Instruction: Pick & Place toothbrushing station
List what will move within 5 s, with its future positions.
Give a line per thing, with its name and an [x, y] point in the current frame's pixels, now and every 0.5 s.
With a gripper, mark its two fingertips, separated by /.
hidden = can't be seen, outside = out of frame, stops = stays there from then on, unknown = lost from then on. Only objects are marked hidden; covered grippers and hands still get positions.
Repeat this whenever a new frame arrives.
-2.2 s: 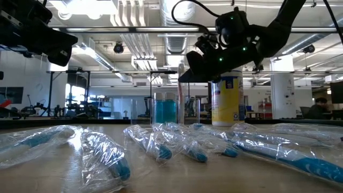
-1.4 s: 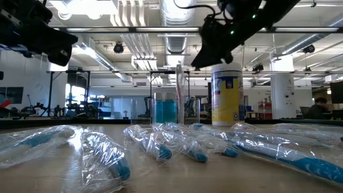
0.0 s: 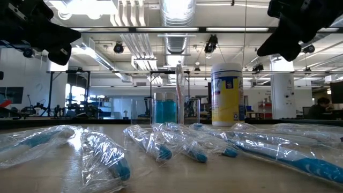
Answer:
wrapped purple toothbrush: [272, 131] [272, 131] [272, 131] [272, 131] [268, 127] [263, 123] [258, 120] [214, 67] [190, 50] [184, 64] [183, 77]
robot's left gripper: [78, 39]/[77, 38] [78, 40]/[77, 39] [77, 46]/[76, 45] [77, 47]/[75, 45] [77, 47]/[75, 45] [76, 48]/[75, 46] [76, 49]/[74, 47] [76, 50]/[74, 48] stops
robot's right gripper: [258, 53]/[258, 54] [251, 68]/[252, 73] [251, 112]/[254, 109] [254, 128]/[257, 124] [253, 138]/[259, 133] [250, 135]/[252, 133] [229, 108]/[229, 108] [194, 25]/[194, 25] [194, 22]/[194, 22] [184, 47]/[184, 47] [182, 57]/[182, 57]

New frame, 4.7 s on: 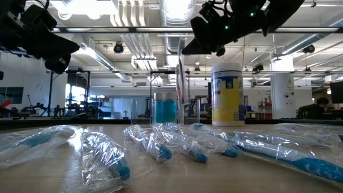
wrapped purple toothbrush: [182, 72] [183, 80] [185, 89] [185, 94] stops
wrapped blue toothbrush: [256, 137] [256, 137] [256, 137] [256, 137] [256, 137] [256, 137] [256, 137] [256, 137] [257, 133] [217, 79] [188, 53]
robot's left gripper: [75, 52]/[74, 50] [75, 52]/[74, 51] [75, 52]/[74, 51] [75, 52]/[74, 51] [75, 52]/[74, 50] [75, 51]/[74, 50] [76, 50]/[75, 49] [76, 50]/[75, 49] [76, 48]/[75, 46] [80, 42]/[79, 40] [90, 46]/[88, 43]
robot's right gripper: [182, 53]/[182, 53] [184, 64]/[184, 64] [184, 83]/[184, 83] [190, 79]/[192, 79] [206, 47]/[210, 51] [226, 52]/[228, 59] [242, 107]/[244, 113] [237, 138]/[241, 140] [237, 138]/[238, 138] [208, 77]/[208, 77] [172, 36]/[172, 36]

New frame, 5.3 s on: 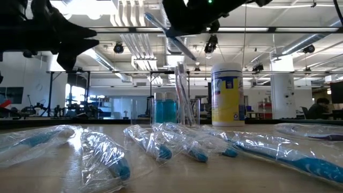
wrapped blue toothbrush: [171, 37] [151, 42] [139, 40] [139, 40] [139, 37] [139, 34] [136, 30] [117, 32] [98, 44] [86, 53] [81, 51]
robot's left gripper: [99, 46]/[97, 39] [106, 35]/[102, 25] [124, 36]/[123, 27] [138, 33]/[138, 24] [138, 33]/[140, 24] [141, 28]/[141, 26] [134, 17]/[134, 16] [118, 18]/[118, 17] [98, 34]/[98, 33] [89, 44]/[88, 43] [85, 50]/[85, 49]
robot's right gripper: [167, 35]/[168, 35] [149, 39]/[149, 39] [137, 37]/[138, 37] [138, 37]/[139, 37] [142, 38]/[143, 37] [142, 37]/[143, 37] [147, 13]/[152, 14] [146, 6]/[149, 9] outside outside [206, 2]/[204, 6]

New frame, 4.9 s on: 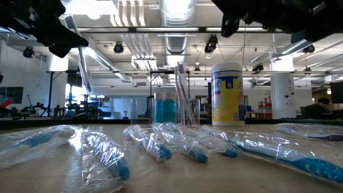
wrapped blue toothbrush: [80, 55] [84, 33] [113, 28] [125, 45] [127, 59] [134, 69] [141, 82] [141, 89] [141, 93] [138, 94] [136, 95]
robot's left gripper: [86, 48]/[86, 47] [90, 27]/[89, 26] outside [132, 35]/[132, 35] [127, 50]/[127, 50] [140, 51]/[139, 51] [145, 74]/[145, 74] [147, 86]/[147, 86] [146, 87]/[145, 86] [147, 83]/[144, 82] [142, 58]/[139, 55]
robot's right gripper: outside [203, 17]/[202, 20] [205, 12]/[204, 15] [208, 11]/[206, 14] [208, 18]/[206, 21] [206, 28]/[204, 31] stops

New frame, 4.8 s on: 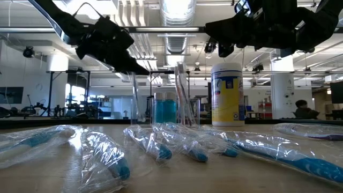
robot's left gripper: [146, 70]/[143, 68] [143, 63]/[140, 60] [144, 43]/[142, 38] [115, 25]/[112, 21] [95, 36]/[95, 36] [86, 47]/[85, 47] [85, 49]/[85, 49] [85, 48]/[85, 48] [86, 49]/[85, 48] [86, 50]/[85, 49] [86, 52]/[86, 52]
robot's right gripper: [204, 26]/[203, 28] [204, 25]/[202, 27] [204, 25]/[202, 28] [204, 27]/[202, 29] [206, 25]/[205, 28] [212, 42]/[211, 44] [222, 62]/[221, 65] [250, 50]/[249, 55] [263, 26]/[262, 33] [241, 69]/[245, 75] [229, 140]/[248, 144]

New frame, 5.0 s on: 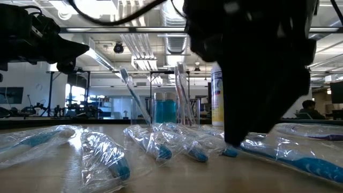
wrapped blue toothbrush: [283, 155] [284, 152] [260, 141] [220, 109] [181, 78] [141, 46] [139, 43] stops
wrapped blue toothbrush: [204, 140] [205, 140] [160, 142] stops
wrapped blue toothbrush: [182, 144] [182, 144] [133, 148] stops
wrapped blue toothbrush: [149, 144] [149, 144] [88, 158] stops
wrapped blue toothbrush: [106, 157] [106, 157] [6, 145] stops
wrapped blue toothbrush: [31, 144] [31, 144] [9, 135] stops
robot's left gripper: [86, 52]/[86, 52] [86, 53]/[86, 52] [86, 53]/[85, 52] [86, 51]/[85, 50] [86, 48]/[85, 48] [88, 54]/[88, 54] [88, 38]/[83, 32] [101, 35]/[94, 26] [120, 36]/[115, 27] [137, 33]/[132, 24] [140, 28]/[137, 24]
robot's right gripper: [229, 140]/[248, 144] [251, 156]/[255, 155] [259, 141]/[259, 141] [181, 53]/[182, 53] [131, 47]/[132, 48] [140, 47]/[140, 48] [135, 41]/[136, 41] [137, 43]/[137, 43] stops

